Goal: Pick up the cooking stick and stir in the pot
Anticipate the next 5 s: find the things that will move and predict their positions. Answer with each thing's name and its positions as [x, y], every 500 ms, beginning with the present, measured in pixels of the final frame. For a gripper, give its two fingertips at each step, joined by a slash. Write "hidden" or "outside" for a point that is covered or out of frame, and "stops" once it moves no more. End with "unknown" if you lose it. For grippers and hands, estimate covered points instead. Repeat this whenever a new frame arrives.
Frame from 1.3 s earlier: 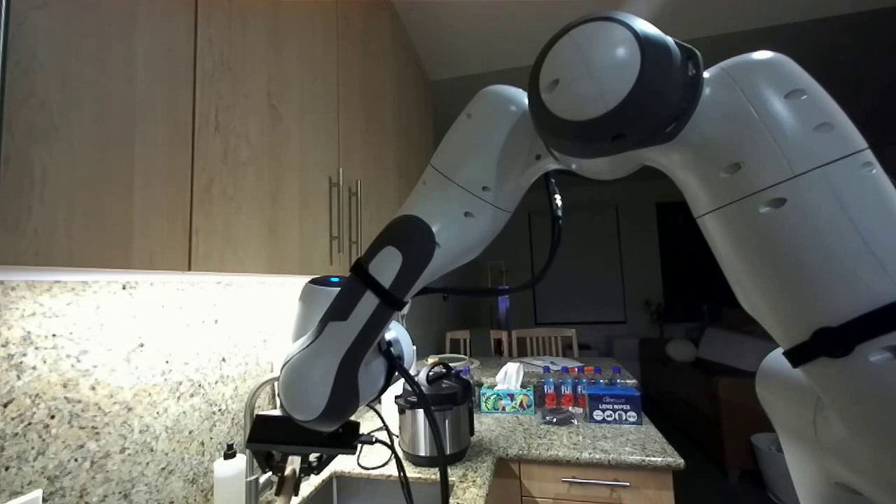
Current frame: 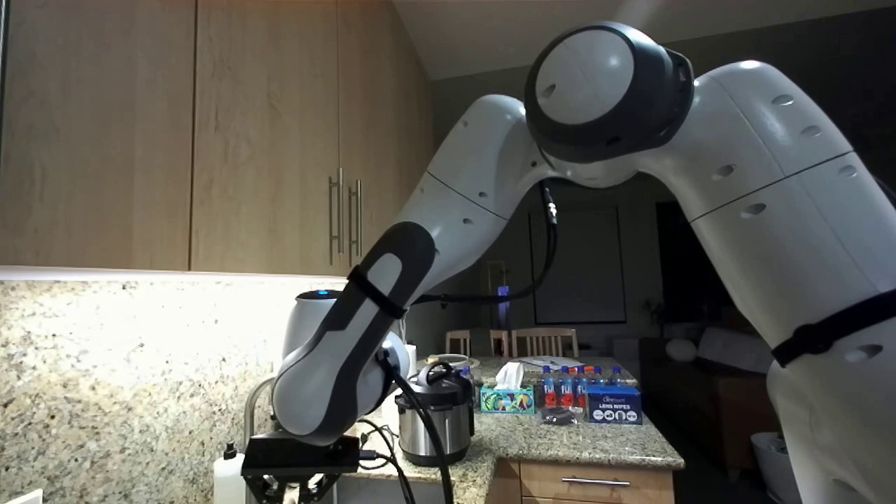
wooden cooking stick: [290, 500] [311, 495] [313, 492] [287, 493] [268, 495] [270, 500] [301, 500] [305, 493] hidden hidden hidden
gripper: outside outside [326, 485]/[313, 484] [298, 488]/[284, 488] outside outside outside [313, 500]/[300, 501] [273, 503]/outside outside outside

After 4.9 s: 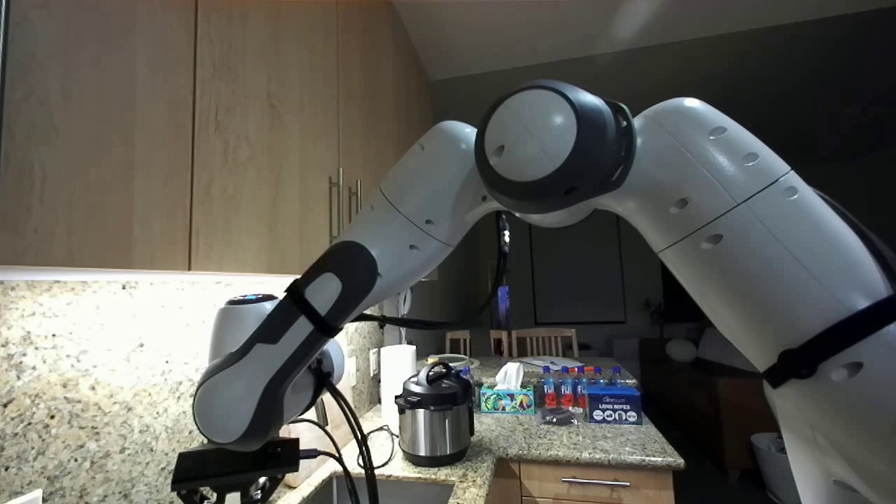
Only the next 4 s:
gripper: outside outside outside outside outside outside outside outside [453, 484]/[414, 503]

